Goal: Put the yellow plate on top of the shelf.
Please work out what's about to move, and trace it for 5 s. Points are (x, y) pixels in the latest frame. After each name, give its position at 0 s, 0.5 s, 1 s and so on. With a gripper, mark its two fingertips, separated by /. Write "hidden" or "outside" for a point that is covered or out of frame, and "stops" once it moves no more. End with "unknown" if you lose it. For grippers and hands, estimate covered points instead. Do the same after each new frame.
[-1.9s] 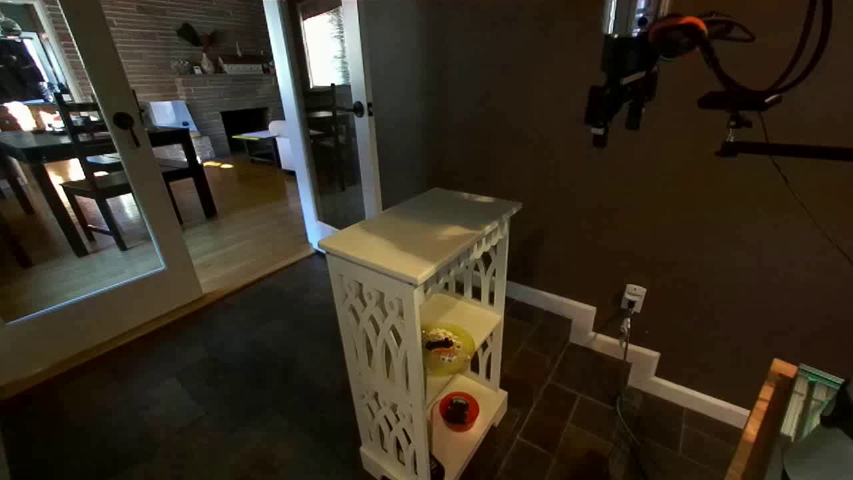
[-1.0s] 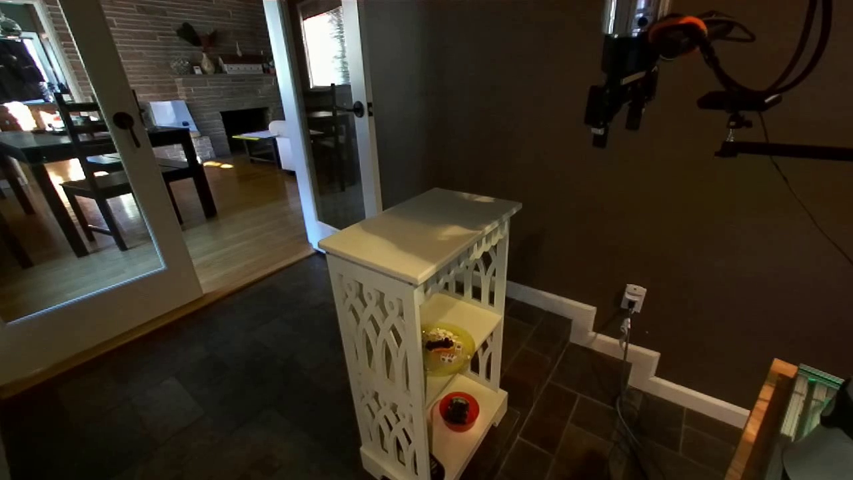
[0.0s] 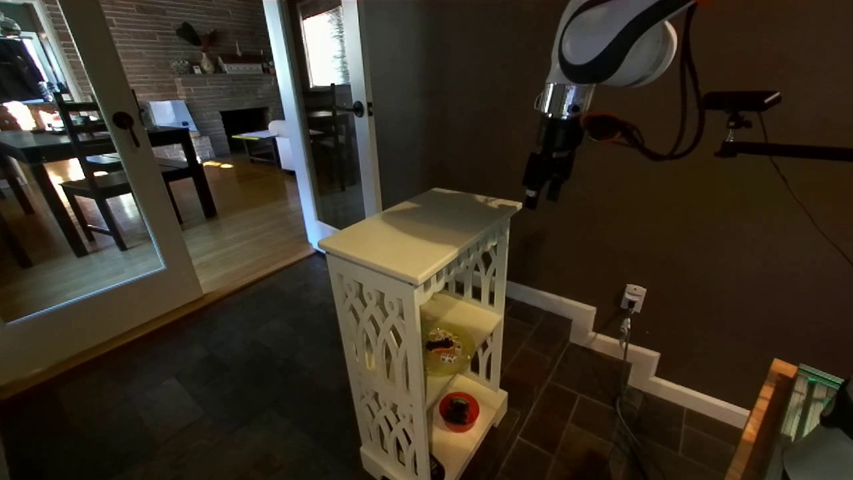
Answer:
gripper: (553, 199)/(532, 207) (552, 195)/(532, 202) (547, 245)/(520, 247) (541, 293)/(510, 289) (531, 323)/(504, 324) (525, 326)/(500, 329) (510, 325)/(487, 329) (503, 332)/(480, 333) (505, 348)/(478, 344) (521, 381)/(492, 374) (518, 381)/(489, 374)

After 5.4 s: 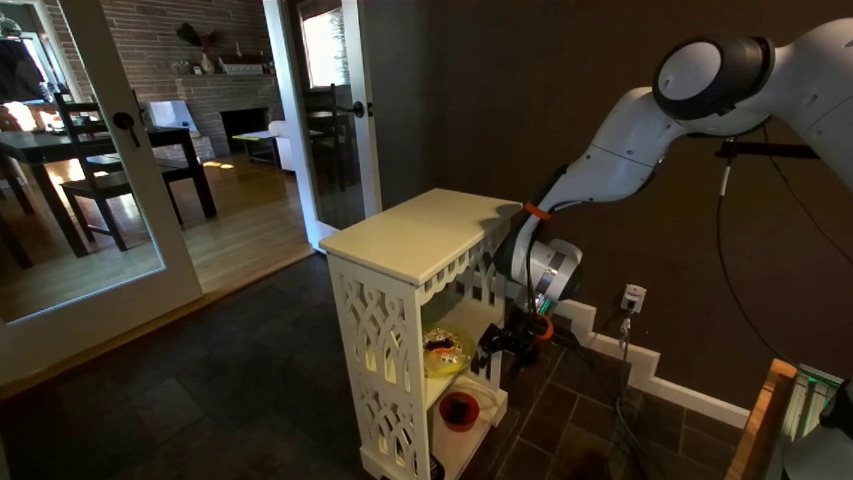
gripper: (512, 377)/(484, 366) (507, 365)/(482, 352) (501, 358)/(482, 345) (491, 358)/(479, 350) (483, 357)/(479, 353) (481, 355)/(474, 348) (475, 354)/(470, 349) (473, 356)/(466, 349) (474, 356)/(469, 351) (472, 357)/(467, 352) (474, 366)/(464, 355)

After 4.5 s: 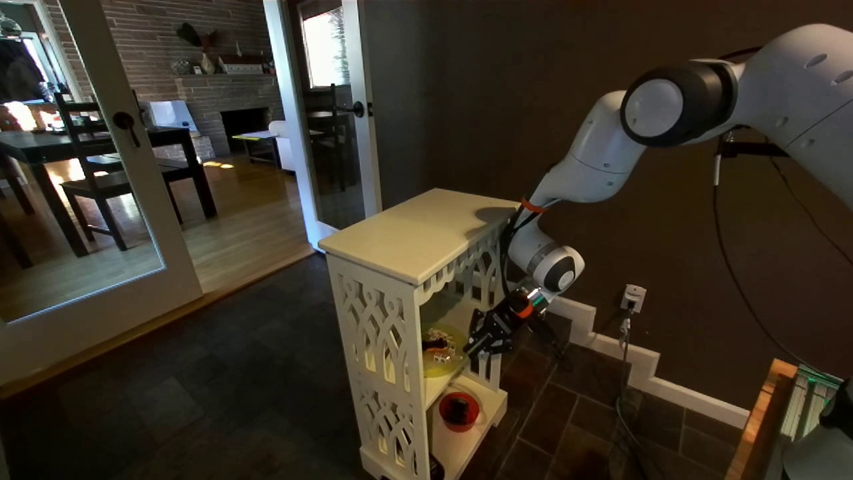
yellow plate: (440, 348) (438, 346) (437, 345) (440, 344) (441, 344) (444, 351) (463, 374) (502, 405) (539, 410) (564, 408) (573, 389)
gripper: (472, 357)/(467, 352) (473, 365)/(464, 356) (471, 365)/(464, 358) (470, 365)/(466, 360) (469, 364)/(467, 362) (471, 368)/(470, 366) (495, 391)/(493, 390) (544, 418)/(542, 417) (588, 418)/(585, 417) (616, 408)/(613, 408) (617, 385)/(615, 385)

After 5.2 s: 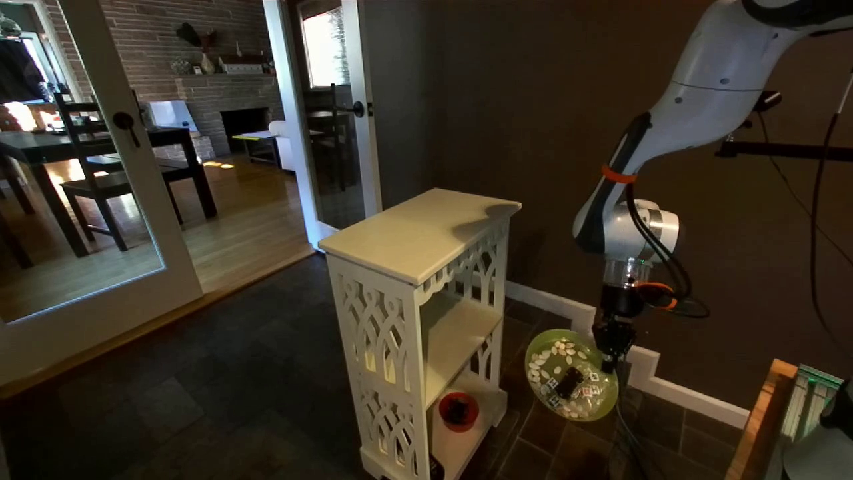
yellow plate: (572, 376) (575, 358) (584, 343) (587, 318) (587, 289) (589, 260) (590, 241) (590, 223) (566, 167) (529, 148) (493, 155)
gripper: (611, 371)/(610, 371) (608, 361)/(607, 360) (627, 353)/(625, 352) (640, 324)/(637, 322) (643, 295)/(640, 294) (652, 266)/(648, 265) (654, 268)/(651, 267) (650, 234)/(647, 232) (630, 170)/(627, 168) (575, 142)/(572, 141) (539, 160)/(537, 159)

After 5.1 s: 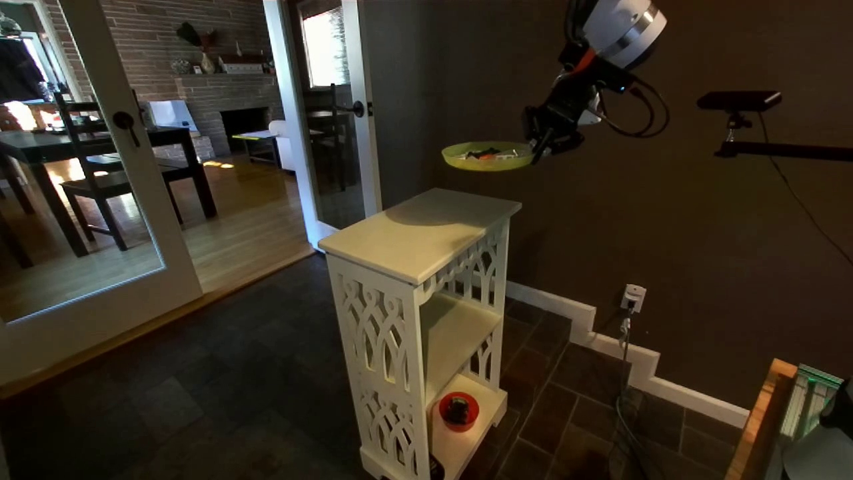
yellow plate: (488, 156) (478, 180) (475, 196) (472, 193) (468, 186) (467, 189) (464, 192) (459, 196) (454, 200) stops
gripper: (536, 164)/(533, 162) (521, 187)/(519, 186) (518, 200)/(515, 199) (515, 198)/(512, 197) (506, 193)/(504, 191) (506, 195)/(504, 194) (506, 196)/(503, 195) (499, 202)/(497, 201) (494, 203)/(491, 202) (503, 206)/(482, 197) (542, 212)/(505, 202)

